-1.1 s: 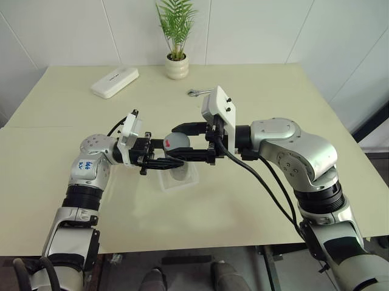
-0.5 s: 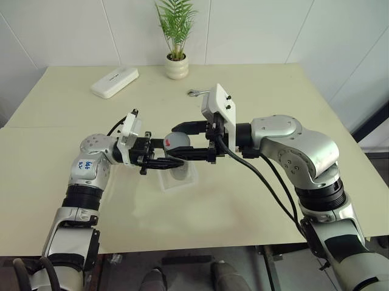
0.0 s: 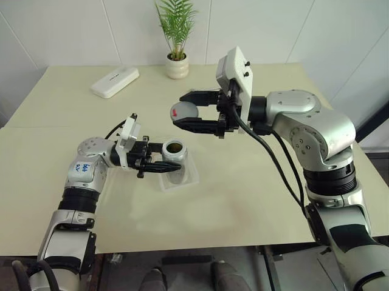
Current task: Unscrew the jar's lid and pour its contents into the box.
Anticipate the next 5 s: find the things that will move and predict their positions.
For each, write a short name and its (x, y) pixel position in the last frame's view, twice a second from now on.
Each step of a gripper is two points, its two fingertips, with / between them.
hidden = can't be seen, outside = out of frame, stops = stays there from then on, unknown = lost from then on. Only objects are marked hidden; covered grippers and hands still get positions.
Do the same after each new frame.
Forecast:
silver jar: (176, 162) (156, 140) (154, 126) (157, 121) (167, 130) (180, 136) (188, 135) (190, 122) (154, 94) (109, 110) (139, 135)
gray lid with red mark: (184, 113) (244, 141) (248, 162) (251, 175) (255, 176) (257, 177) (258, 177) (258, 177) (257, 176) (257, 175) (254, 174)
left gripper: (182, 167)/(179, 149) (163, 145)/(160, 129) (163, 132)/(157, 115) (166, 126)/(160, 113) (177, 127)/(171, 136) (189, 139)/(185, 144) (196, 143)/(193, 142) (198, 132)/(194, 133) (156, 82)/(163, 102) (117, 105)/(102, 102) (149, 132)/(135, 125)
right gripper: (173, 122)/(179, 99) (232, 145)/(244, 132) (237, 165)/(254, 154) (241, 182)/(259, 167) (248, 198)/(257, 169) (246, 191)/(256, 162) (241, 188)/(252, 160) (239, 182)/(249, 154) (240, 185)/(249, 157) (241, 180)/(247, 153) (241, 181)/(247, 154)

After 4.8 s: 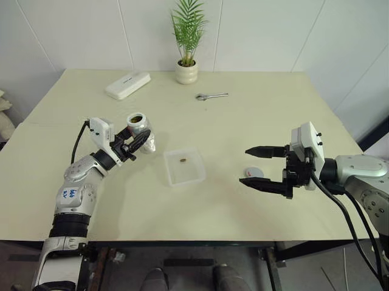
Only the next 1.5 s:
silver jar: (142, 133) (136, 139) (133, 141) (132, 141)
left gripper: (150, 130)/(137, 124) (147, 135)/(131, 125) (143, 142)/(123, 130) (127, 158)/(111, 143)
right gripper: (239, 179)/(245, 152) (243, 184)/(249, 157) (246, 183)/(252, 155) (252, 182)/(257, 154)

